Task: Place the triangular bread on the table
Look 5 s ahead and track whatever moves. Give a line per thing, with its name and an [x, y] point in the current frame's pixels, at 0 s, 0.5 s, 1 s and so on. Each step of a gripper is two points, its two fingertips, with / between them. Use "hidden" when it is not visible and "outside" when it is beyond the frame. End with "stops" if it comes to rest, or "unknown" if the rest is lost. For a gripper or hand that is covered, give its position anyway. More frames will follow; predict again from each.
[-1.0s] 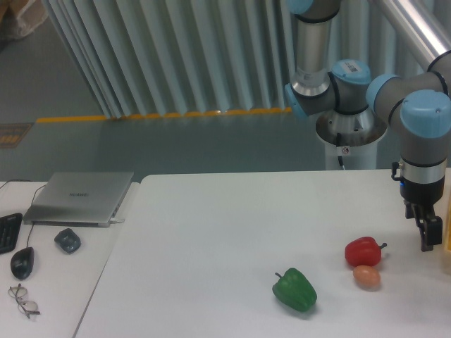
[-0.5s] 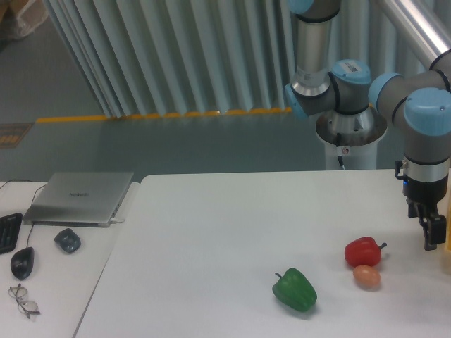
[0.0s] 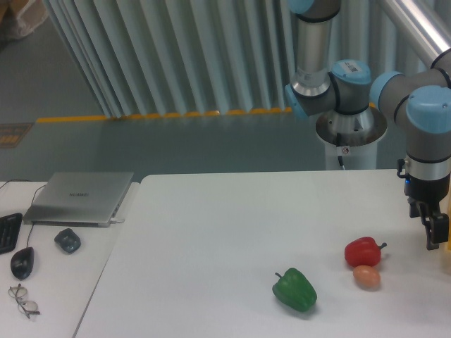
gripper: [434, 248]/[417, 218] [450, 245]/[430, 216] outside outside outside outside outside outside outside outside outside

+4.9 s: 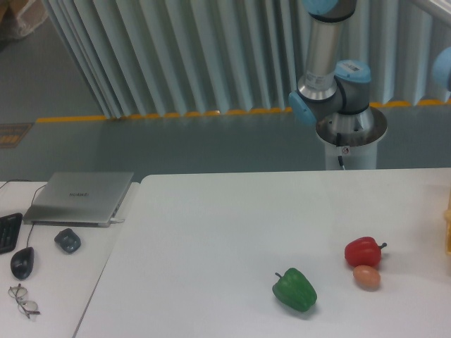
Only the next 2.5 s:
triangular bread: [450, 215] [431, 221] [412, 227] [396, 228] [393, 223] [393, 223]
gripper: outside [428, 216]/[428, 216] [400, 211]/[400, 211] [407, 225]/[392, 195] [417, 230]/[399, 201] [441, 240]/[425, 209]

